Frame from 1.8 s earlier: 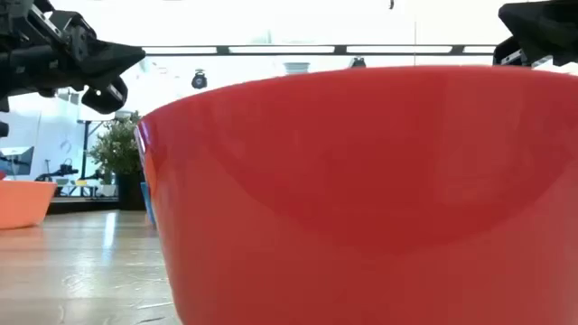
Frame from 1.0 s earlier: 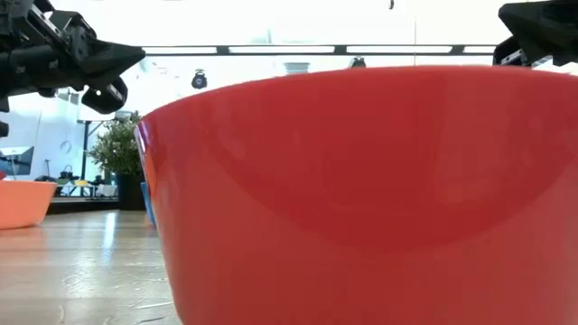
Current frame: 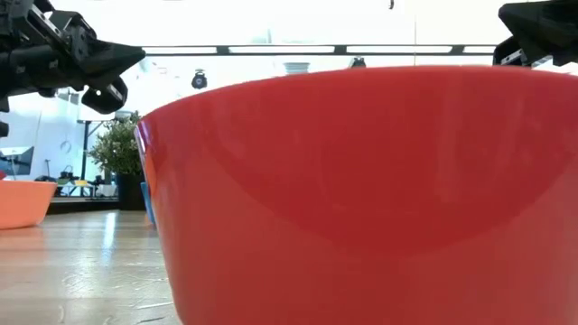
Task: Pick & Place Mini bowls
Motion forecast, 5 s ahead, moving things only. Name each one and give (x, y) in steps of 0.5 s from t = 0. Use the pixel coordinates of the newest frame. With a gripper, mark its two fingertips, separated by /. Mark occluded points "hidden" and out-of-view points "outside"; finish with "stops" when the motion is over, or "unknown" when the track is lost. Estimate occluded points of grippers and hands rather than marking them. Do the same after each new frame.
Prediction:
robot's right gripper: (502, 11)/(502, 11) (502, 10)/(502, 10) (495, 3)/(495, 3) outside outside (453, 5)/(453, 5) (547, 52)/(547, 52) (547, 62)/(547, 63) (569, 92)/outside (573, 154)/outside (576, 191)/outside

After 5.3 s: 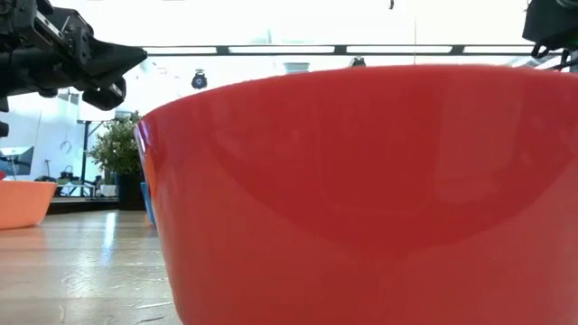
robot's right gripper: outside outside (562, 153)/(562, 153) (536, 77)/(536, 77) (456, 76)/(456, 76) (454, 102)/(454, 102) (450, 129)/(450, 129) (451, 134)/(451, 134) (450, 138)/(450, 138) (447, 137)/(451, 136) (444, 126)/(453, 125)

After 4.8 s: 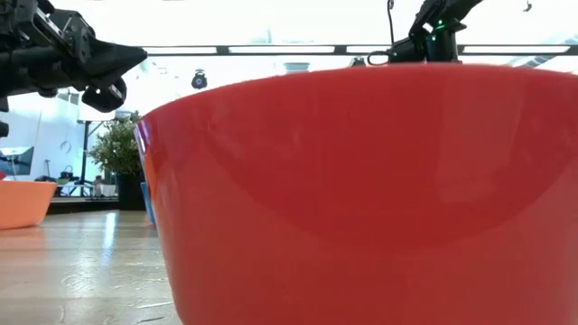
robot's left gripper: (143, 59)/(143, 59) (143, 59)/(143, 59) (147, 62)/(147, 62) (145, 75)/(145, 75) (137, 73)/(137, 73) (128, 62)/(128, 62) stops
robot's right gripper: (444, 135)/(451, 134) (440, 104)/(448, 106) (447, 43)/(449, 45) outside outside outside outside (399, 40)/(400, 44) (391, 101)/(400, 107) (398, 158)/(405, 158) (396, 183)/(403, 182)

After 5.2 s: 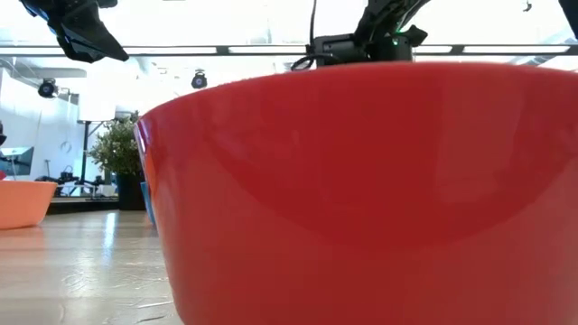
robot's right gripper: (398, 192)/(405, 190) (378, 201)/(386, 200) (386, 205)/(391, 205) (389, 204)/(389, 204) (389, 159)/(389, 159) (393, 96)/(393, 96) (398, 78)/(398, 78) (411, 102)/(411, 102) (417, 123)/(417, 123) (414, 128)/(414, 128) (415, 129)/(415, 129)

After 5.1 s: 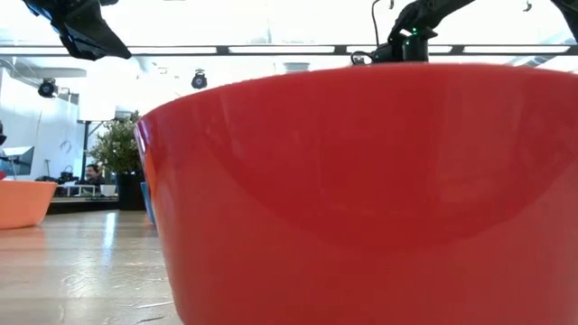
robot's left gripper: (131, 63)/(131, 63) (131, 63)/(131, 63) (131, 63)/(131, 63) (131, 63)/(131, 63) (131, 63)/(131, 63) (131, 63)/(131, 63) (132, 66)/(132, 66) (145, 75)/(145, 75) (136, 101)/(136, 101) (128, 153)/(128, 153) (135, 190)/(135, 190)
robot's right gripper: (415, 129)/(415, 129) (415, 129)/(418, 129) (374, 99)/(379, 102) (370, 117)/(373, 120) (374, 119)/(377, 122) (380, 112)/(383, 115) (391, 44)/(392, 48) outside outside stops

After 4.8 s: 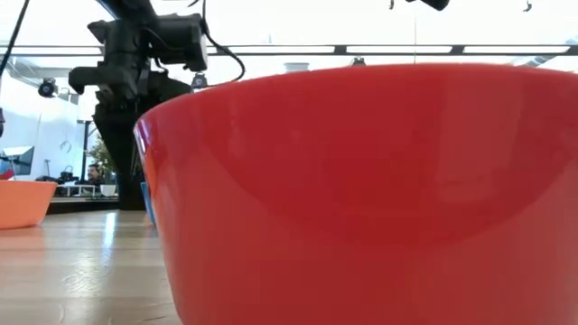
robot's left gripper: (129, 176)/(129, 176) (164, 198)/(164, 198) (208, 192)/(208, 192) (197, 184)/(197, 184) (237, 186)/(237, 186) (246, 176)/(246, 176) (242, 181)/(242, 181) (257, 195)/(257, 195) (272, 180)/(272, 180) (231, 103)/(231, 103) (217, 50)/(217, 50)
robot's right gripper: outside outside outside outside outside outside outside outside outside outside/(403, 7) (376, 44)/(374, 56)

